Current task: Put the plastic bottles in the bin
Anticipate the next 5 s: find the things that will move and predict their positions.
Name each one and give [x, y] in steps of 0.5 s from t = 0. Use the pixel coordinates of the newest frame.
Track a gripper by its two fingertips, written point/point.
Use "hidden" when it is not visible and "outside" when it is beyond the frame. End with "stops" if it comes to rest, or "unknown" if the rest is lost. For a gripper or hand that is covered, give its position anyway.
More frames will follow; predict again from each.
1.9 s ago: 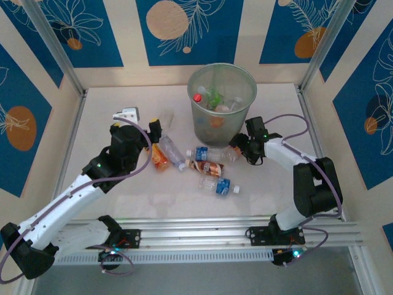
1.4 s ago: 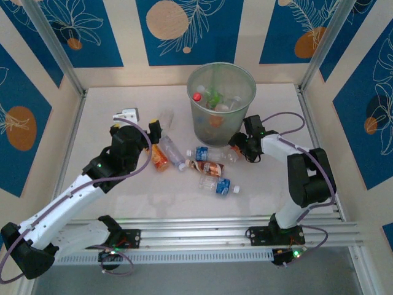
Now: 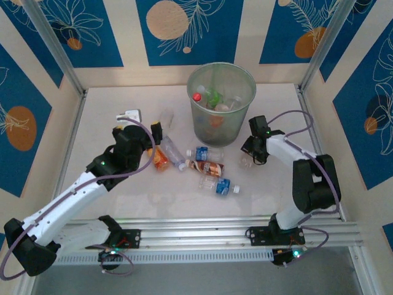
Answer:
clear bottle with orange cap: [252, 151] [259, 118] [254, 86] [240, 70] [236, 77] [231, 83] [228, 89] [225, 94] stops
robot's left gripper: [128, 126]/[154, 123] [129, 126]/[155, 124] [130, 127]/[156, 124] [131, 127]/[157, 125] [129, 128]/[155, 126] [128, 128]/[154, 126] [128, 128]/[154, 126] [128, 128]/[154, 126] [125, 136]/[149, 130] [133, 148]/[153, 139] [138, 149]/[155, 139]
robot's right gripper: [247, 149]/[257, 155] [262, 120]/[273, 126] [247, 76]/[261, 79] [229, 58]/[241, 59] [219, 60]/[230, 59] [222, 70]/[234, 68] [222, 83]/[240, 79] [224, 70]/[247, 66] [231, 88]/[258, 86] [244, 114]/[270, 117] [247, 123]/[273, 128]

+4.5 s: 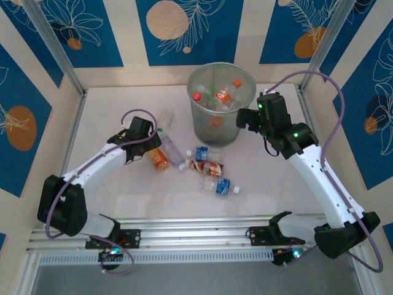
bottle with yellow-orange label: [153, 152] [153, 152] [153, 152] [152, 152] [148, 146] [150, 116] [171, 77] [202, 60] [216, 64] [223, 78] [227, 85]
robot's left gripper: [133, 148]/[153, 140] [138, 149]/[155, 139] [142, 149]/[155, 140] [142, 152]/[154, 145] [141, 148]/[150, 143] [142, 117]/[153, 113] [166, 52]/[179, 53] [207, 42]/[219, 47] [215, 55]/[227, 60] [219, 63]/[233, 71] [223, 71]/[234, 76]
robot's right gripper: [244, 114]/[270, 117] [247, 123]/[273, 128] [248, 123]/[273, 128] [248, 124]/[273, 129] [248, 124]/[273, 130] [251, 135]/[276, 142] [251, 141]/[275, 149] [248, 142]/[272, 150] stops

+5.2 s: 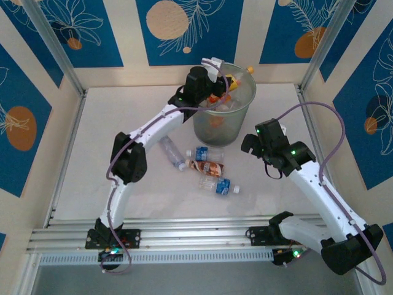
clear bottle with blue label: [218, 186] [218, 186] [218, 186] [218, 186] [218, 186] [218, 187] [217, 189] [213, 192] [212, 172] [217, 119] [211, 86]
robot's left gripper: [220, 73]/[230, 77] [209, 81]/[217, 81] [202, 67]/[215, 68] [162, 70]/[188, 70] [127, 100]/[154, 95] [110, 108]/[137, 99] [106, 110]/[132, 101] [105, 110]/[131, 101] [105, 110]/[130, 100] [112, 111]/[138, 103] [121, 115]/[146, 108]
robot's right gripper: [249, 143]/[273, 152] [249, 144]/[272, 152] [239, 155]/[263, 161] [211, 183]/[233, 175] [204, 189]/[222, 175] [207, 190]/[225, 176] [208, 194]/[225, 181] [208, 198]/[219, 188] [202, 191]/[211, 182] [202, 130]/[216, 123] [203, 67]/[217, 65]

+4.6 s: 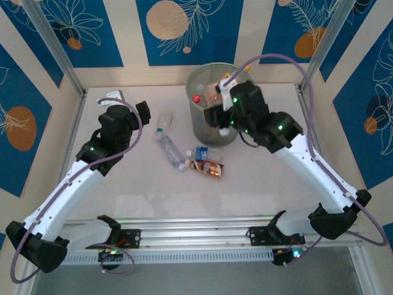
clear bottle with blue label: [217, 108] [209, 81] [204, 68] [203, 76] [203, 84] [205, 87] [206, 88] [207, 89] stops
robot's left gripper: [114, 112]/[139, 104] [122, 115]/[146, 108] [125, 115]/[149, 109] [129, 116]/[153, 110] [129, 114]/[153, 108] [131, 114]/[155, 109] [135, 110]/[157, 105] [142, 108]/[163, 105] [151, 109]/[171, 110] [157, 112]/[176, 113] [159, 118]/[173, 119]
robot's right gripper: [208, 111]/[222, 105] [199, 65]/[213, 63] [194, 62]/[207, 60] [192, 75]/[206, 72] [192, 76]/[210, 72] [196, 64]/[212, 61] [198, 70]/[207, 69] [199, 73]/[208, 72] [196, 57]/[216, 55] [210, 68]/[236, 66] [228, 85]/[255, 86]

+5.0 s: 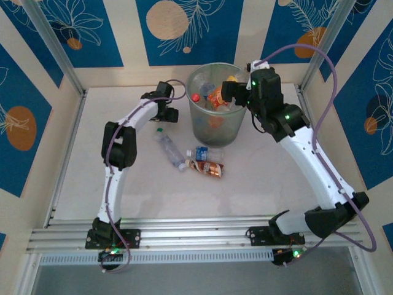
square clear bottle with green neck: [163, 123] [161, 119] [156, 101] [163, 66] [190, 42] [209, 41] [217, 52] [219, 61] [220, 63] [218, 72] [214, 84]
robot's left gripper: [159, 118]/[173, 119] [157, 116]/[167, 117] [153, 98]/[163, 99] [148, 54]/[160, 54] [184, 26]/[197, 29] [210, 33]/[220, 37] [215, 41]/[225, 44] [217, 49]/[228, 53] [220, 55]/[230, 59] [216, 57]/[229, 62] [212, 49]/[228, 56]
robot's right gripper: [228, 84]/[255, 85] [237, 98]/[264, 101] [242, 118]/[267, 122] [247, 129]/[271, 136] [248, 134]/[272, 141] [251, 134]/[275, 141] [252, 137]/[275, 143] [252, 139]/[276, 146] stops

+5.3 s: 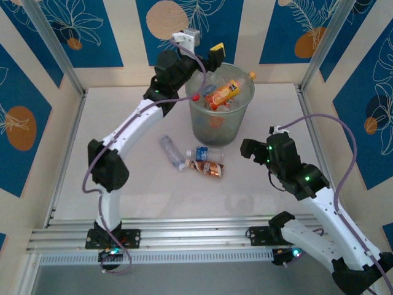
brown coffee bottle: [206, 168] [206, 168] [206, 168] [206, 168] [206, 168] [205, 169] [204, 171] [200, 175] [205, 171] [220, 130] [230, 99]
robot's left gripper: [200, 37]/[222, 45] [149, 85]/[173, 81] [151, 136]/[171, 128] [156, 149]/[175, 141] [154, 150]/[172, 142] [152, 152]/[170, 143] stops
robot's right gripper: [247, 143]/[270, 148] [235, 153]/[258, 155] [225, 162]/[248, 161] [208, 171]/[227, 165] [195, 172]/[210, 161] [198, 171]/[211, 159] [203, 177]/[215, 165] [200, 183]/[208, 173] [204, 179]/[212, 170] [216, 144]/[229, 138] [221, 91]/[235, 89]

